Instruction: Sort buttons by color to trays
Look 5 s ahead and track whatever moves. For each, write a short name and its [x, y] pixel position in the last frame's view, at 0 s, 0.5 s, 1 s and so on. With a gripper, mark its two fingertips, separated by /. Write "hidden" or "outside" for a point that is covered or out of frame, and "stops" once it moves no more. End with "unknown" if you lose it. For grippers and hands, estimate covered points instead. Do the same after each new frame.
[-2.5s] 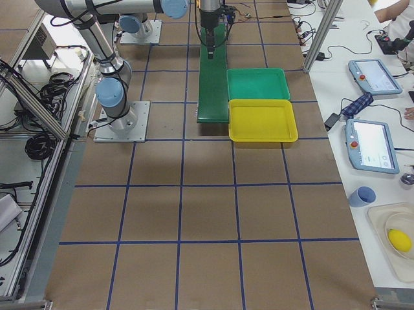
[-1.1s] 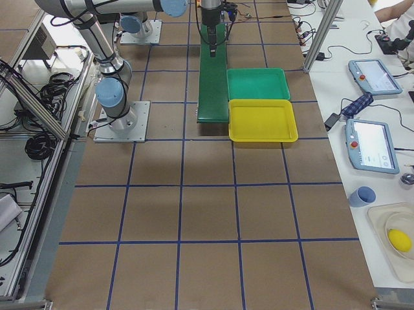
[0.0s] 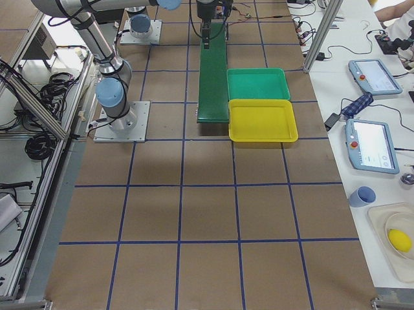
robot's left gripper: outside outside outside/[217, 5] [219, 8]/[219, 15] [220, 11]/[219, 18] [219, 15]/[218, 17] [220, 10]/[219, 13] [223, 14]/[219, 16] [220, 28]/[215, 29] [220, 31]/[211, 32] [226, 14]/[213, 18]

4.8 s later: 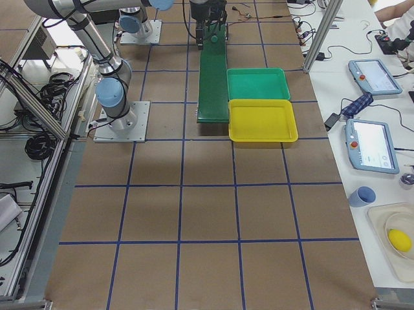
green push button: [214, 37] [214, 39] [214, 41] [214, 43] [214, 45] [214, 47] [215, 49] [215, 50] [215, 51] [215, 53] [215, 55]
robot's left gripper: [225, 22]/[211, 25] [223, 4]/[213, 9] [214, 1]/[211, 7] [207, 12]/[208, 17] [206, 16]/[207, 20] [211, 10]/[211, 12] [217, 11]/[214, 12] [218, 23]/[212, 23] [222, 29]/[213, 30] [228, 15]/[214, 17] [221, 0]/[210, 5]
robot's right gripper: [203, 36]/[201, 49] [203, 38]/[201, 50] [208, 44]/[198, 55] [211, 50]/[196, 59] [210, 55]/[193, 61] [216, 56]/[199, 62] [216, 54]/[199, 60] [213, 55]/[196, 60] [213, 56]/[196, 60] stops

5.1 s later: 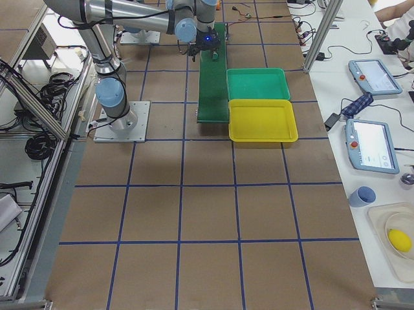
green push button: [215, 56] [214, 57] [214, 59] [214, 61] [214, 62] [214, 64] [214, 66] [214, 67] [214, 69] stops
robot's left gripper: outside/[210, 4] outside outside outside/[215, 0] [216, 1]/[214, 7] [215, 4]/[213, 10] [214, 6]/[213, 11] [215, 6]/[214, 9] [215, 5]/[214, 8] stops
robot's right gripper: [211, 58]/[194, 61] [212, 58]/[196, 62] [215, 58]/[199, 61] [217, 59]/[201, 62] [218, 62]/[202, 64] [219, 66]/[203, 67] [222, 65]/[205, 67] [221, 67]/[205, 68] stops

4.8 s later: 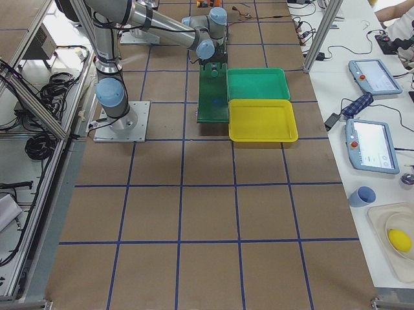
green push button: [214, 71] [215, 72] [217, 72] [229, 70] [241, 70] [247, 77] [253, 85] stops
green push button: hidden hidden hidden hidden [217, 63] [217, 65] [217, 67] [217, 68] [217, 70] [216, 72] [216, 74]
robot's left gripper: [215, 4]/[214, 7] [220, 10]/[215, 13] [220, 28]/[213, 29] [222, 34]/[209, 35] [227, 19]/[213, 23] outside/[215, 4] outside outside/[216, 0] outside/[215, 5] [216, 1]/[215, 3] outside/[217, 0]
robot's right gripper: [220, 69]/[205, 70] [219, 70]/[206, 71] [218, 69]/[213, 69] [233, 66]/[227, 68] [241, 69]/[237, 72] [245, 73]/[241, 77] [248, 66]/[238, 76] [243, 60]/[229, 69] [235, 60]/[218, 64] [231, 64]/[215, 65] [225, 70]/[209, 70]

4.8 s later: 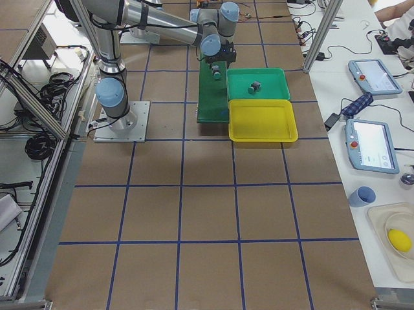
green push button: [216, 74] [216, 75] [216, 77] [216, 79] [215, 81] [220, 80] [228, 77] [237, 74] [241, 74] [243, 77] [242, 79]
robot's left gripper: outside/[216, 1] [220, 1]/[218, 3] [223, 11]/[219, 12] [224, 24]/[219, 25] [220, 37]/[212, 38] [225, 27]/[211, 29] [226, 7]/[215, 12] outside/[207, 2] outside/[204, 1] stops
robot's right gripper: [228, 67]/[211, 68] [224, 72]/[208, 72] [223, 74]/[207, 74] [220, 77]/[205, 77] [216, 79]/[204, 79] [217, 78]/[210, 78] [225, 74]/[218, 75] [239, 72]/[232, 74] [243, 69]/[237, 72] [242, 70]/[237, 73] [247, 64]/[234, 71]

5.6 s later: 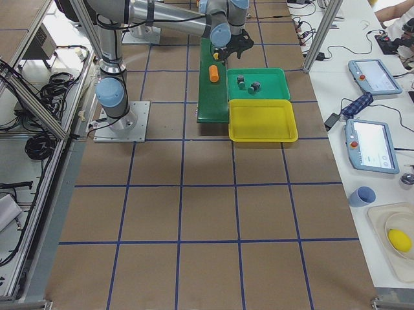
orange cylinder: [213, 74] [213, 76] [213, 78] [213, 80] [213, 82] [213, 83] [213, 85] [213, 87] [213, 90] [213, 92] [213, 93]
yellow push button: [216, 55] [216, 57] [216, 59] [216, 60] [216, 62] [216, 63] [216, 65] [216, 67] [216, 68] stops
robot's left gripper: outside/[205, 2] outside outside outside [217, 0]/[216, 4] [217, 9]/[217, 13] [216, 17]/[219, 21] [215, 25]/[221, 27] [210, 34]/[217, 36] [206, 35]/[218, 37] [210, 22]/[221, 26]
robot's right gripper: [239, 59]/[225, 65] [234, 56]/[218, 61] [232, 55]/[216, 60] [231, 55]/[215, 60] [229, 54]/[214, 58] [227, 56]/[211, 59] [223, 61]/[207, 64] [223, 63]/[207, 66] [223, 65]/[207, 68] stops

